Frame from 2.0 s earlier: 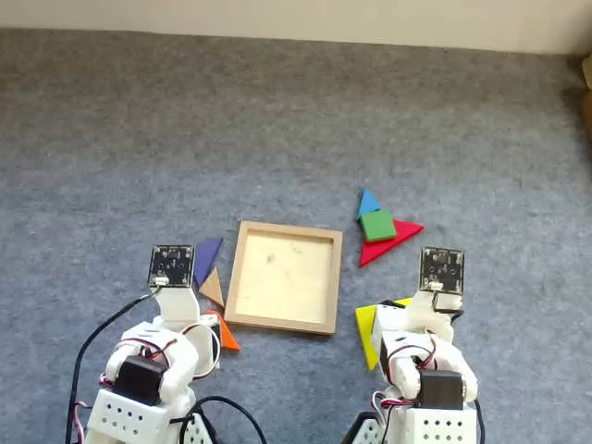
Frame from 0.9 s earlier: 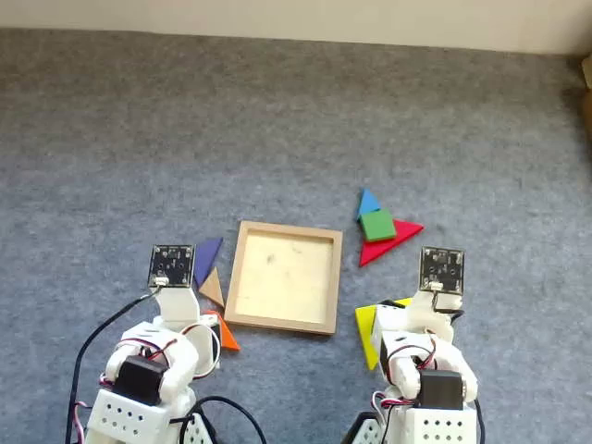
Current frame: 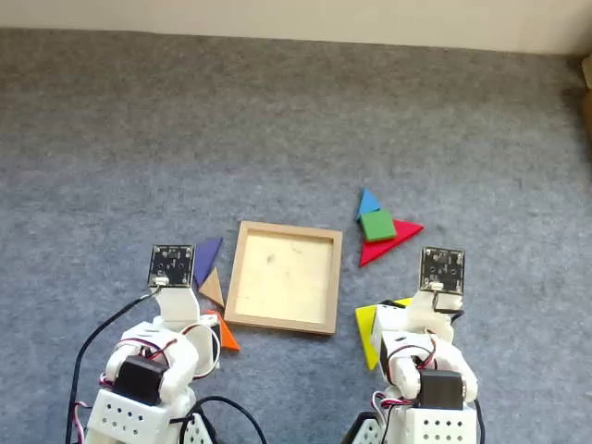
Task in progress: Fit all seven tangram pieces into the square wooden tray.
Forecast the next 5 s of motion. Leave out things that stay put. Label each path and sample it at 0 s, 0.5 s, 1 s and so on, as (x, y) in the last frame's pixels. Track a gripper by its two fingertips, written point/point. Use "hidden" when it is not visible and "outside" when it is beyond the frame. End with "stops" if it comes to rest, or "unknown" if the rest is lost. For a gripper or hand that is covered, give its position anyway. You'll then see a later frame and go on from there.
right gripper: (409, 312)/(416, 313) (408, 311)/(416, 312) (405, 291)/(412, 291) (407, 282)/(414, 284) (398, 295)/(406, 298) (390, 305)/(400, 309) (370, 307)/(392, 318) (364, 301)/(398, 321) (363, 304)/(401, 326) (360, 310)/(397, 333) (357, 311)/(396, 333)

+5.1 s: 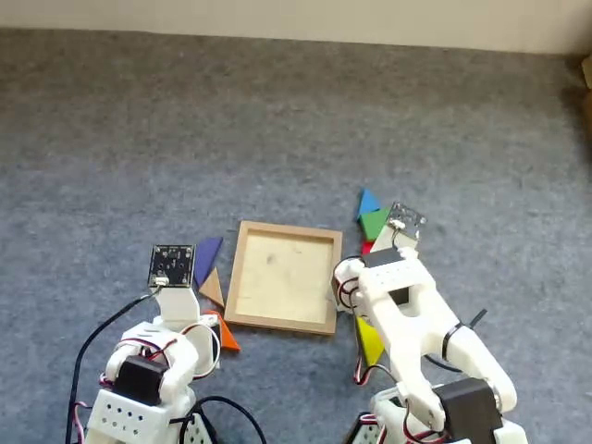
large yellow triangle: (381, 325) (381, 325) (381, 325) (380, 325) (373, 319) (359, 301) (325, 279) (312, 275) (312, 276) stops
right gripper: (357, 311)/(396, 333) (359, 311)/(398, 333) (360, 311)/(395, 332) (360, 311)/(392, 332) (352, 306)/(386, 324) (338, 291)/(373, 305) (303, 276)/(341, 279) (290, 273)/(328, 275) (289, 274)/(327, 277) (290, 276)/(329, 279) (291, 278)/(333, 281)

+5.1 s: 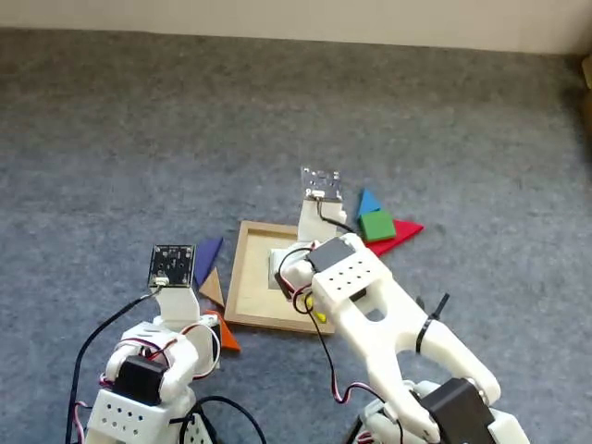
green square: (377, 226) (377, 226) hidden (377, 226) (377, 226) (355, 241) stops
right gripper: (291, 278)/(334, 281) (303, 266)/(345, 272) (348, 241)/(388, 251) (372, 211)/(412, 226) (375, 210)/(413, 225) (346, 231)/(385, 237) (356, 215)/(394, 232) (363, 208)/(401, 233) (365, 214)/(406, 241) (366, 220)/(411, 250) (370, 217)/(413, 251)

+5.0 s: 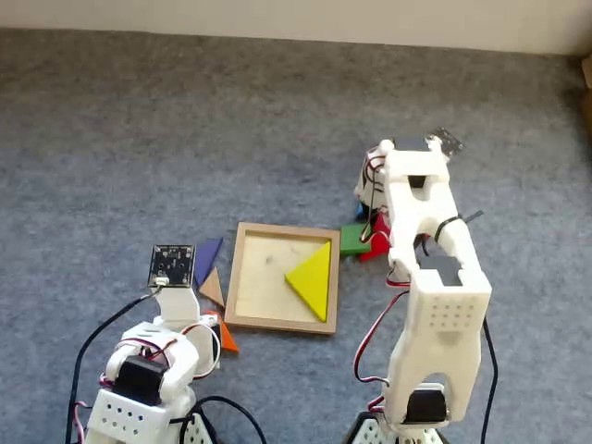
right gripper: (370, 217)/(413, 251) (374, 216)/(414, 253) (374, 216)/(418, 253) (374, 216)/(419, 253) (377, 214)/(420, 253) (379, 213)/(422, 253) (369, 216)/(413, 254) (368, 218)/(413, 255) (368, 218)/(408, 252) (369, 218)/(401, 247) (371, 218)/(400, 247)

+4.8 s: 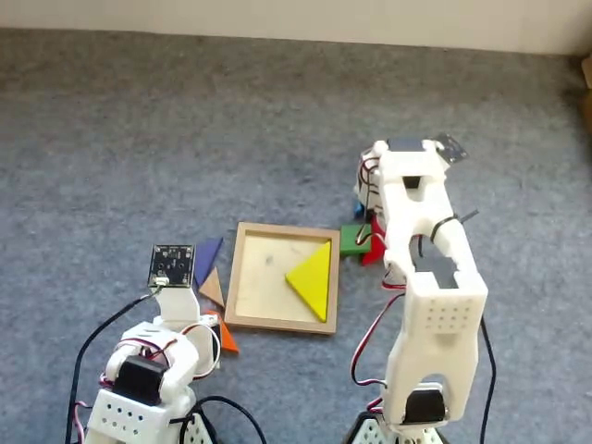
large red triangle: (388, 236) (390, 237) (398, 232) (400, 231) (400, 231) (401, 231) (401, 231) (403, 231) (405, 228) (406, 225) (344, 333)
green square: (355, 241) (354, 239) (356, 256) (356, 260) stops
right gripper: (370, 217)/(400, 246) (372, 219)/(401, 248) (375, 220)/(406, 243) (379, 216)/(413, 243) (384, 211)/(420, 245) (388, 207)/(426, 246) (390, 206)/(426, 245) (394, 205)/(426, 241) (396, 202)/(426, 237) (396, 199)/(426, 233) (356, 196)/(383, 212)

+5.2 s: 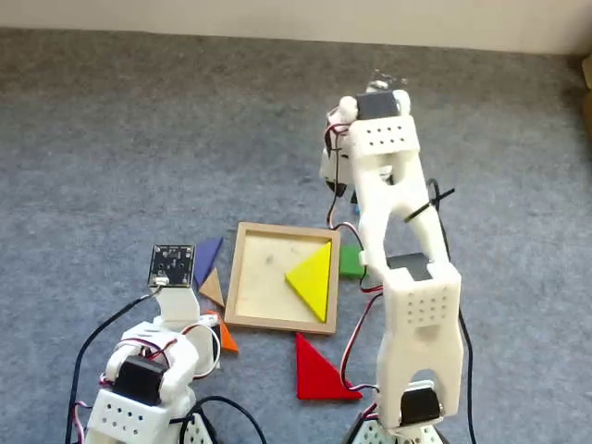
right gripper: (340, 194)/(366, 203) (346, 225)/(361, 226) (342, 289)/(360, 282) (323, 351)/(347, 331) (309, 383)/(334, 356) (309, 392)/(333, 364) (312, 396)/(335, 367) (342, 377)/(367, 352) (382, 342)/(412, 322) (393, 337)/(424, 319) (398, 340)/(429, 324)

